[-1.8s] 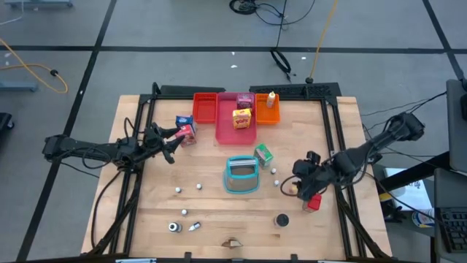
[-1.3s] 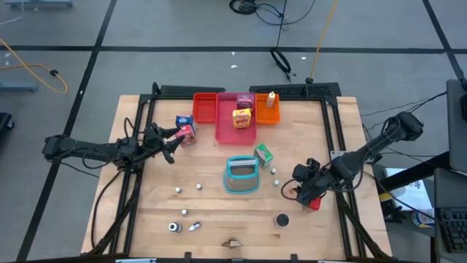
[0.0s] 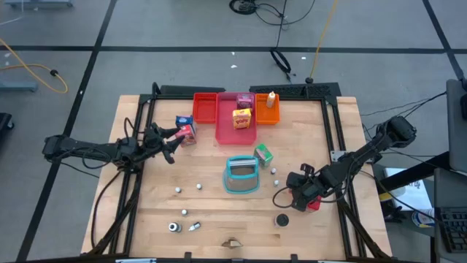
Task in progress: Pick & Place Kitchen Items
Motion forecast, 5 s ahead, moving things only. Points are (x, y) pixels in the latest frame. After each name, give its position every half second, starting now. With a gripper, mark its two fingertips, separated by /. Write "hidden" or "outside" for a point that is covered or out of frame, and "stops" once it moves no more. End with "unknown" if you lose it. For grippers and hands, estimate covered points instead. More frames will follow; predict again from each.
small orange tube: hidden hidden hidden hidden hidden (276, 98) (274, 100) (271, 104) (269, 108) stops
robot's right gripper: (292, 191)/(292, 189) (292, 182)/(293, 180) (286, 160)/(287, 158) (277, 136)/(278, 134) (272, 119)/(273, 117) (272, 110)/(274, 109) (272, 105)/(275, 104) (271, 104)/(274, 102) (270, 109)/(274, 106) (275, 137)/(278, 133) (278, 166)/(279, 163)

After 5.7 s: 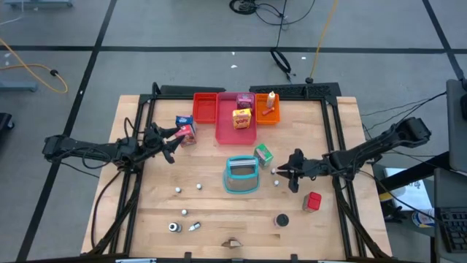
small white-capped bottle: (274, 172) (273, 172) (271, 171) (272, 170) (275, 164) (278, 147) (278, 127) (275, 116) (269, 109) (269, 111) (270, 114)
robot's right gripper: (276, 173)/(277, 169) (273, 173)/(274, 169) (271, 173)/(272, 169) (270, 171)/(271, 169) (275, 167)/(275, 165) (278, 146)/(279, 145) (277, 127)/(278, 126) (274, 116)/(275, 114) (267, 109)/(268, 108) (266, 108)/(270, 105) (265, 114)/(270, 109)

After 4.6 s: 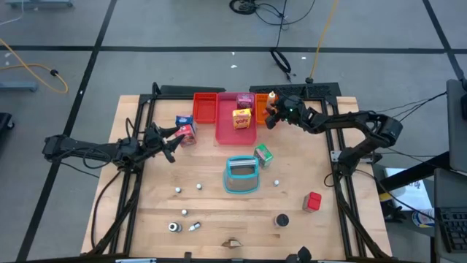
small white-capped bottle: (276, 183) (276, 183) (276, 183) (276, 183) (276, 183) (276, 183) (276, 183) (276, 182) (276, 182) (275, 179) (278, 173)
robot's right gripper: (266, 109)/(270, 105) (266, 117)/(270, 112) (270, 143)/(272, 137) (277, 170)/(277, 164) (279, 180)/(278, 174) (277, 183)/(277, 177) (276, 183)/(276, 177) (275, 183)/(275, 177) (273, 184)/(273, 179) (272, 183)/(272, 180) (274, 175)/(274, 173)

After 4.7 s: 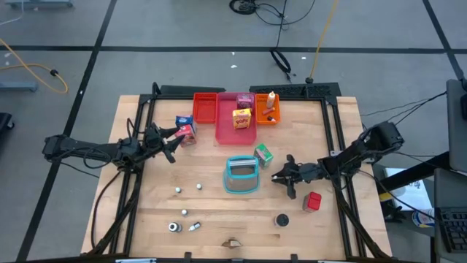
small white-capped bottle: (275, 178) (279, 169) (280, 148) (278, 129) (277, 110) (275, 109) (274, 110) (274, 114) stops
robot's right gripper: (272, 180)/(272, 178) (276, 170)/(276, 167) (277, 147)/(278, 145) (276, 122)/(278, 120) (273, 110)/(275, 108) (269, 108)/(272, 106) (268, 109)/(272, 106) (263, 115)/(266, 110) (264, 140)/(266, 134) (268, 169)/(268, 161) (275, 186)/(273, 178)

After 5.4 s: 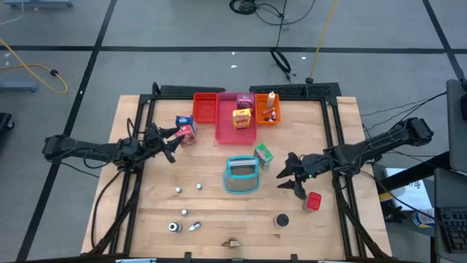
green box: (263, 156) (263, 156) (263, 155) (263, 155) (263, 152) (263, 146) (263, 140) (259, 135) (253, 130) (246, 125) (247, 125)
robot's right gripper: (277, 187)/(276, 178) (277, 172)/(279, 164) (273, 166)/(275, 158) (269, 164)/(272, 156) (267, 159)/(270, 153) (266, 154)/(266, 154) (268, 148)/(268, 148) (266, 139)/(266, 139) (257, 134)/(257, 134) (252, 129)/(252, 129) (252, 129)/(252, 129)

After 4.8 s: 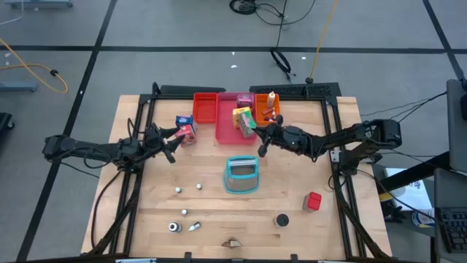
robot's right gripper: (252, 129)/(252, 129) (252, 129)/(252, 129) (251, 133)/(252, 130) (250, 137)/(252, 132) (261, 148)/(263, 142) (274, 185)/(272, 179) (287, 210)/(282, 205) (288, 216)/(280, 206) (290, 218)/(281, 206) (290, 222)/(281, 209) (287, 229)/(278, 217)

